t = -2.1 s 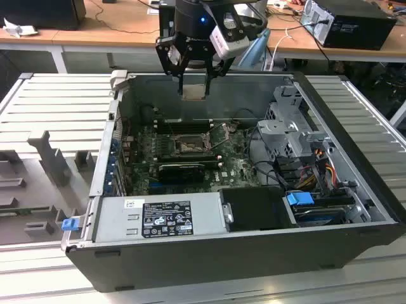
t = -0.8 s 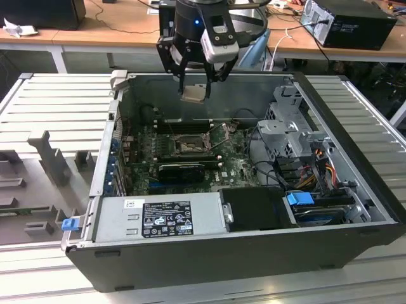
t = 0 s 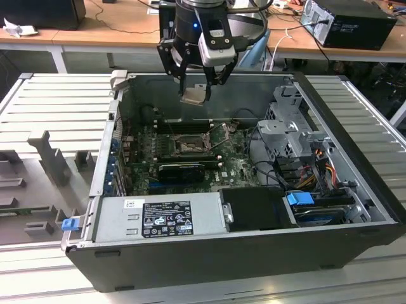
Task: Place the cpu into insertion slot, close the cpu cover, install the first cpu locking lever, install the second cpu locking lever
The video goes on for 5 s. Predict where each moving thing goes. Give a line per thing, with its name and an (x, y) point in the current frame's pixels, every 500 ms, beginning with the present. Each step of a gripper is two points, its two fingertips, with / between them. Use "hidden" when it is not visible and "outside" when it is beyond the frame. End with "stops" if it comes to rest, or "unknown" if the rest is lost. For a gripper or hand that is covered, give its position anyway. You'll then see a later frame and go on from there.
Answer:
gripper: (206, 99)/(185, 95) (206, 100)/(185, 95) (206, 100)/(186, 95) (206, 101)/(186, 95) (207, 101)/(187, 95) (207, 102)/(188, 95) (207, 104)/(189, 95) (207, 105)/(190, 96) stops

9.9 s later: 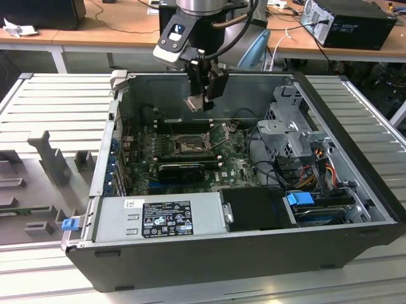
silver square CPU: (197, 102) (197, 103) (197, 103) (197, 105) (198, 108) (198, 111) (198, 112) (198, 114) (198, 115) (198, 117) (198, 119)
gripper: (207, 110)/(197, 98) (206, 111)/(197, 98) (206, 111)/(198, 99) (205, 113)/(199, 100) (205, 114)/(200, 101) (204, 119)/(200, 106) (204, 121)/(200, 108) (204, 123)/(201, 109) (204, 124)/(201, 110) stops

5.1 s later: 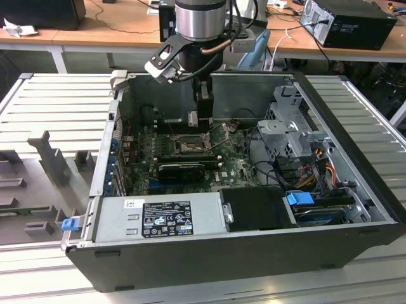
silver square CPU: (198, 119) (197, 122) (197, 123) (197, 125) (197, 125) (197, 126) (197, 127) (197, 128) (197, 129) stops
gripper: (203, 127)/(201, 114) (203, 130)/(201, 117) (203, 132)/(201, 119) (203, 134)/(200, 120) (203, 134)/(200, 121) (202, 135)/(200, 121) (202, 136)/(200, 122) (202, 137)/(200, 123) stops

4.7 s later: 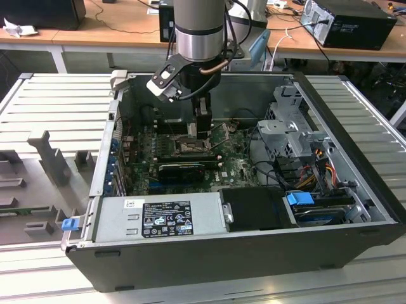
silver square CPU: (197, 130) (197, 132) (197, 133) (197, 134) (197, 135) (196, 137) (196, 138) (194, 139) (191, 140) stops
gripper: (202, 139)/(200, 125) (202, 140)/(200, 127) (202, 142)/(200, 128) (202, 143)/(200, 129) (202, 143)/(200, 130) (201, 145)/(199, 131) (200, 146)/(198, 133) (198, 147)/(196, 134) (196, 148)/(194, 135) stops

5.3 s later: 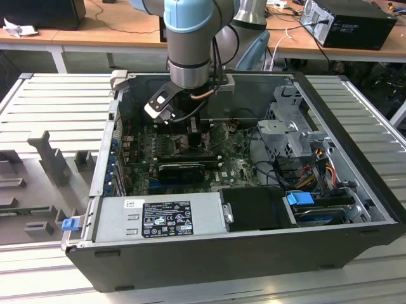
gripper: (193, 151)/(191, 138) (194, 151)/(192, 139) (194, 152)/(192, 139) (194, 152)/(192, 139) (194, 151)/(192, 136) (193, 143)/(193, 139) (193, 139)/(193, 139) (193, 137)/(193, 137) (196, 137)/(196, 137) stops

